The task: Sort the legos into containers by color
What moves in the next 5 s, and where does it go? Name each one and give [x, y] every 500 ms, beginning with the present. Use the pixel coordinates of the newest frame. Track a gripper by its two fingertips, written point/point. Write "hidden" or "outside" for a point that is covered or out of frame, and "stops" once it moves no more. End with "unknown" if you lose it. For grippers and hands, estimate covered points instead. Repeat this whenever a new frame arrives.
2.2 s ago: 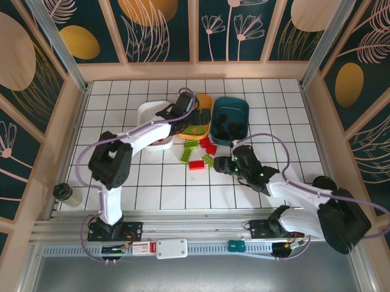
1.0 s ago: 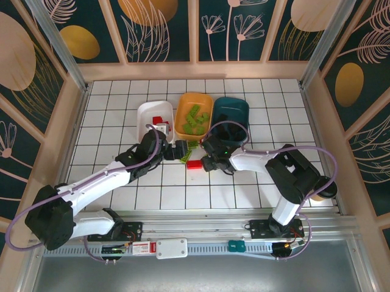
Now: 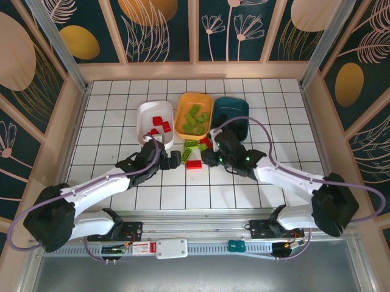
small green lego brick: [203, 148] hidden hidden [194, 129] stops
long green lego brick: [186, 156] hidden hidden hidden [186, 153] hidden hidden [202, 124] stops
robot's left gripper: [156, 155]/[177, 155] [162, 159]/[181, 160] [175, 153]/[190, 155] [179, 152]/[188, 154] [181, 150]/[185, 151] [193, 110]/[198, 110] [184, 122]/[202, 123] [186, 166]/[204, 174] [189, 166]/[198, 170] [185, 152]/[191, 153] [151, 121]/[158, 119]
robot's right gripper: [204, 154]/[208, 153] [190, 120]/[199, 120] [197, 126]/[209, 125] [201, 134]/[215, 133] [211, 149]/[224, 148] [216, 158]/[229, 158] [217, 158]/[230, 158] [219, 157]/[231, 157] stops

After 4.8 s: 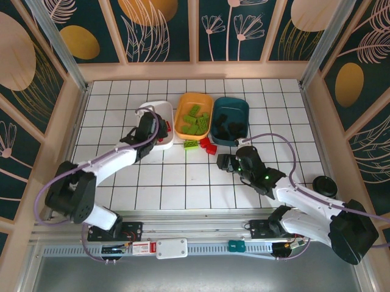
square red lego brick: [211, 149] [211, 149] [211, 149] hidden [193, 140] [158, 125] [150, 121] stops
square red lego brick: [205, 142] [205, 142] [205, 142] [205, 142] [205, 142] [205, 142] [205, 142] [205, 142] hidden hidden [197, 134]
robot's left gripper: [155, 125]/[161, 124] [148, 116]/[166, 108] [154, 147]/[172, 141] [147, 154]/[164, 148] [141, 161]/[158, 154] [139, 162]/[156, 154] [155, 165]/[172, 161] [159, 161]/[176, 157] [157, 161]/[175, 157] [153, 162]/[172, 157] [137, 155]/[157, 149]
robot's right gripper: [220, 157]/[233, 157] [216, 161]/[230, 161] [205, 151]/[220, 152] [209, 149]/[217, 150] [183, 138]/[189, 137] [157, 120]/[170, 118] [194, 148]/[207, 147] [204, 145]/[216, 145] [201, 139]/[213, 139] [202, 140]/[208, 140] [194, 137]/[200, 136]

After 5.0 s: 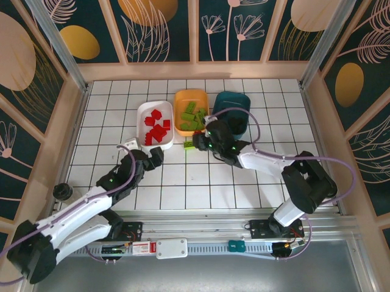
square red lego brick: [197, 134] [160, 115] [155, 121] stops
long green lego brick: [191, 145] [191, 145] hidden hidden hidden hidden hidden [190, 122] stops
robot's left gripper: [137, 155]/[157, 149] [129, 158]/[150, 150] [129, 159]/[149, 151] [132, 159]/[152, 152] [131, 160]/[151, 153] [132, 161]/[152, 154] [133, 161]/[153, 154] [133, 159]/[154, 152] [124, 144]/[145, 136] [96, 132]/[117, 122] [99, 139]/[120, 132]
robot's right gripper: [195, 137]/[201, 137] [156, 117]/[163, 116] [168, 130]/[184, 126] [184, 150]/[203, 146] [183, 145]/[200, 142] [188, 147]/[200, 145] [187, 114]/[198, 113] [186, 111]/[205, 111] [205, 124]/[225, 124] [223, 128]/[243, 130] [241, 126]/[262, 131]

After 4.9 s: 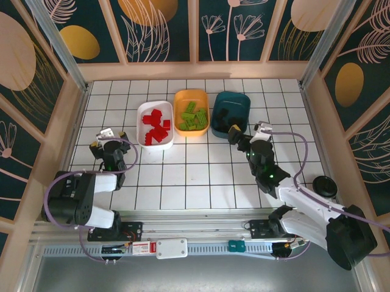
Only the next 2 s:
robot's right gripper: [236, 126]/[257, 131] [254, 130]/[275, 137] [274, 137]/[295, 145] [267, 131]/[287, 135] [267, 130]/[288, 135]

